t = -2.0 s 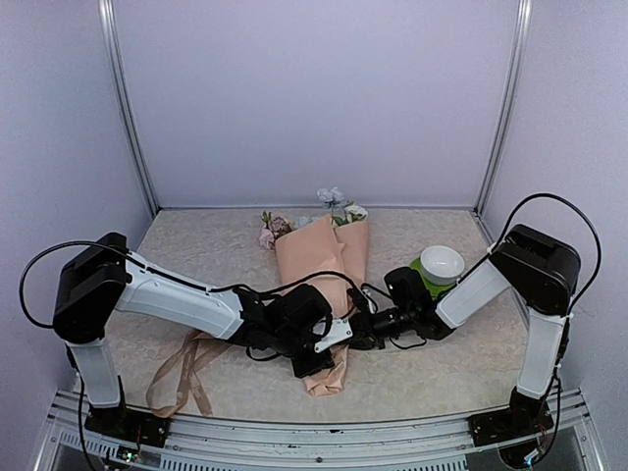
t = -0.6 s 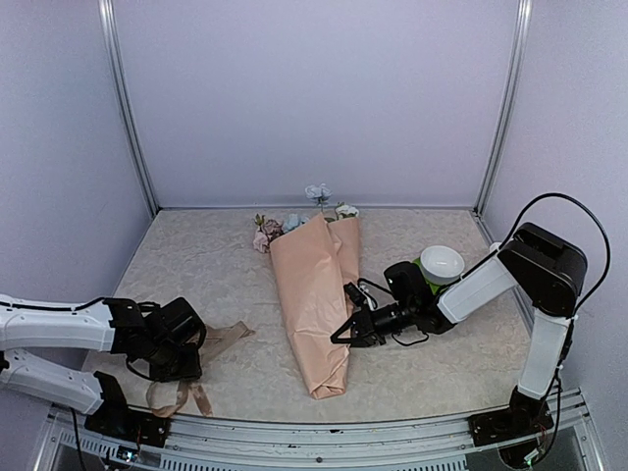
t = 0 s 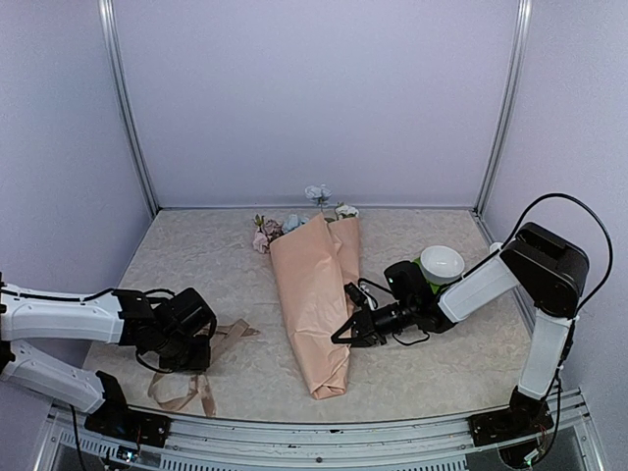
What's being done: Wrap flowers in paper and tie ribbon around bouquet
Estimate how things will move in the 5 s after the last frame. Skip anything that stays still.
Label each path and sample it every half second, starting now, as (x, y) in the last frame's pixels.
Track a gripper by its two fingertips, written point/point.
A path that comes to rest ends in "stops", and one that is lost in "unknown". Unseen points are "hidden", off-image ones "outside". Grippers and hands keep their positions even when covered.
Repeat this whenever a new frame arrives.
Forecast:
flower bouquet in peach paper: (314, 283) (314, 283) (314, 283) (314, 283) (314, 283) (314, 283) (312, 278) (309, 272) (305, 265) (305, 265) (304, 260)
tan satin ribbon: (201, 366) (204, 367) (205, 368) (205, 367) (205, 367) (206, 367) (207, 342) (207, 310) (208, 277) (158, 238) (174, 253)
robot's left gripper: (197, 364)/(209, 363) (205, 350)/(224, 351) (185, 335)/(208, 336) (180, 304)/(199, 302) (214, 364)/(229, 364) (213, 363)/(229, 363) (211, 357)/(227, 357) (273, 325)/(273, 325) (152, 151)/(152, 151) (77, 98)/(77, 98) (252, 216)/(252, 216)
robot's right gripper: (333, 340)/(333, 341) (333, 341)/(334, 341) (333, 341)/(334, 341) (333, 340)/(334, 341) (333, 340)/(334, 341) (333, 341)/(334, 341) (334, 341)/(334, 342) (323, 323)/(324, 324) (322, 316)/(322, 316) (322, 316)/(323, 316) (318, 307)/(319, 307)

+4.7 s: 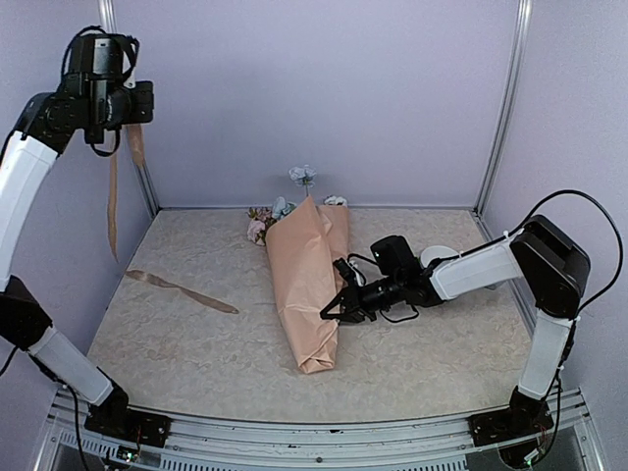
flower bouquet in peach paper: (305, 265) (303, 257) (302, 249) (295, 234) (299, 251) (300, 262) (299, 268) (299, 273) stops
tan satin ribbon: (135, 221) (203, 276) (270, 331) (273, 324) (282, 336) (288, 343) (291, 346) stops
robot's left gripper: (140, 101)/(140, 101) (291, 326)/(291, 326) (368, 357)/(368, 357) (389, 270)/(392, 276) (399, 298)/(405, 348) (379, 323)/(388, 370) (230, 261)/(245, 265) (229, 301)/(255, 311) (224, 302)/(246, 310) (214, 305)/(238, 311) (214, 311)/(229, 315)
robot's right gripper: (322, 315)/(323, 316) (317, 304)/(318, 304) (314, 296)/(315, 296) (310, 278)/(311, 278) (322, 300)/(322, 300) (324, 308)/(325, 308) (318, 316)/(319, 316) (322, 321)/(323, 321) stops

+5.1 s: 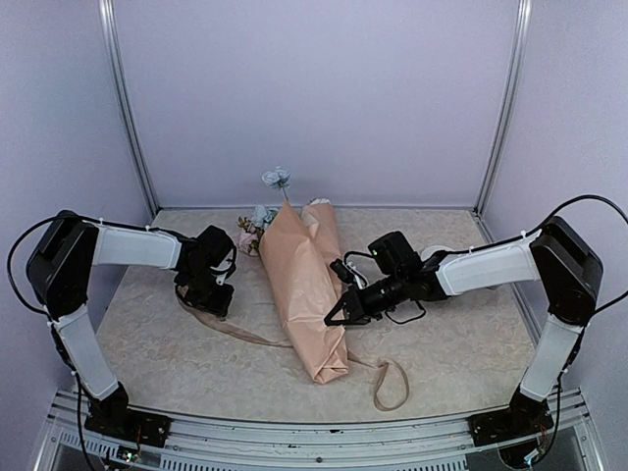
flower bouquet in peach paper: (299, 276) (299, 276) (292, 287) (291, 304) (290, 315) stops
tan satin ribbon: (292, 348) (288, 341) (309, 336) (314, 340) (317, 345) stops
robot's left gripper: (217, 312)/(226, 315) (231, 292)/(231, 292) (271, 228)/(271, 228) (285, 305)/(285, 305) (314, 315)/(314, 315) (319, 324)/(319, 324) stops
robot's right gripper: (326, 322)/(327, 322) (327, 323)/(327, 323) (317, 331)/(317, 331) (317, 362)/(317, 362) (319, 374)/(321, 374) (324, 349)/(336, 348) (294, 391)/(297, 383) (320, 417)/(322, 410) (256, 378)/(256, 371) (293, 399)/(294, 392) (366, 393)/(387, 382)

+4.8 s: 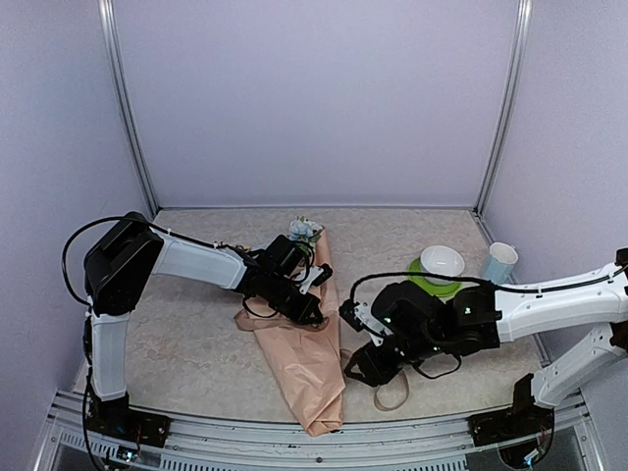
tan satin ribbon: (317, 347) (317, 347) (313, 335) (305, 327) (298, 340) (303, 339) (312, 346) (318, 356) (321, 357) (321, 357) (317, 353)
robot's left gripper: (319, 321)/(319, 321) (319, 321)/(319, 321) (319, 321)/(319, 321) (319, 320)/(319, 320) (312, 311)/(312, 311) (298, 268)/(298, 268) (343, 337)/(343, 337) (317, 290)/(330, 314) (254, 306)/(269, 311) (277, 314)/(284, 315) (280, 302)/(280, 302)
robot's right gripper: (345, 372)/(360, 361) (378, 404)/(386, 400) (360, 305)/(360, 305) (297, 314)/(297, 314) (297, 357)/(297, 357) (302, 356)/(302, 356) (297, 348)/(297, 348) (298, 347)/(298, 347) (299, 347)/(299, 347) (299, 347)/(299, 347) (297, 346)/(303, 343)

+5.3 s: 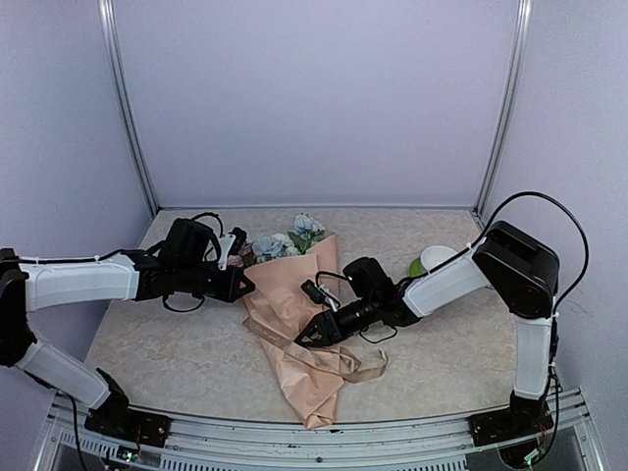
tan satin ribbon: (314, 350) (299, 339) (306, 356) (308, 363) (307, 364) (306, 364) (303, 357) (294, 332) (289, 325) (286, 326) (283, 330)
robot's left gripper: (252, 286)/(252, 286) (216, 273)/(216, 273) (267, 367)/(267, 367) (283, 342)/(291, 380) (273, 320)/(287, 338) (278, 334)/(289, 353) (285, 346)/(286, 347) (279, 307)/(279, 307) (275, 264)/(275, 264) (273, 289)/(282, 295) (260, 299)/(287, 317)

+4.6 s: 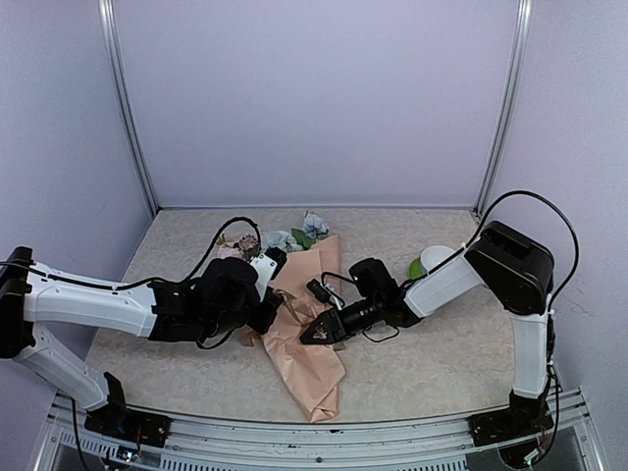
tan satin ribbon: (286, 326) (282, 331) (279, 336) (279, 342) (284, 348) (293, 360) (292, 363) (291, 363) (291, 362) (289, 359) (289, 357)
robot's left gripper: (272, 292)/(283, 299) (257, 296)/(284, 314) (264, 319)/(284, 331) (284, 309)/(284, 309) (290, 271)/(290, 271) (331, 347)/(331, 347) (300, 320)/(318, 354) (280, 328)/(299, 359) (287, 343)/(293, 354) (289, 340)/(289, 340) (291, 304)/(291, 304)

